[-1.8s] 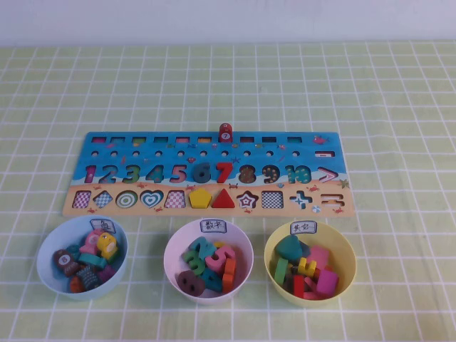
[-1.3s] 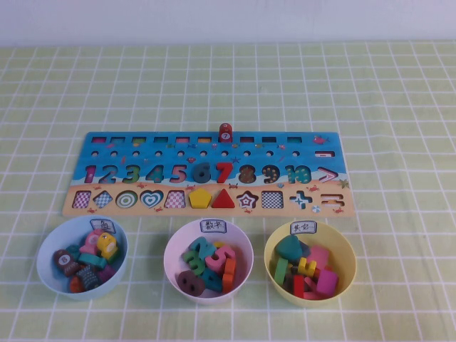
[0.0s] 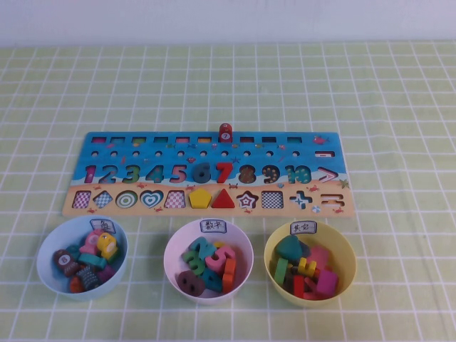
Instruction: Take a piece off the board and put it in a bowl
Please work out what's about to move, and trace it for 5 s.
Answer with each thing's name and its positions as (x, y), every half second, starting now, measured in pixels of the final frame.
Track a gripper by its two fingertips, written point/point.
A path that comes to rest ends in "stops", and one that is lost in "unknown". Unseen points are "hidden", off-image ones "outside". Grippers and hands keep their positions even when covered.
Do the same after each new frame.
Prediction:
red triangle piece: (224, 199) (224, 199) (224, 199) (224, 199) (224, 199) (224, 199) (224, 199) (224, 199) (224, 199) (224, 199) (220, 183)
robot's right gripper: outside outside (439, 167)/(439, 167) (308, 149)/(308, 149) (241, 159)/(255, 149) (215, 204)/(232, 186) (214, 207)/(231, 190) (211, 202)/(229, 182) (213, 206)/(230, 187) (215, 205)/(228, 191) (211, 191)/(223, 178)

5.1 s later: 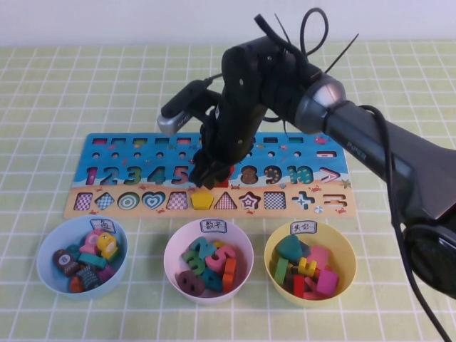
red triangle piece: (219, 179) hidden hidden (314, 250) (303, 266) (294, 278) stops
robot's right gripper: (208, 184)/(220, 170) (211, 155)/(226, 141) (292, 246)/(305, 229) (303, 255)/(315, 238) (292, 254)/(308, 232) (311, 224)/(313, 222) (376, 200)/(376, 199) (446, 255)/(446, 255) outside outside outside

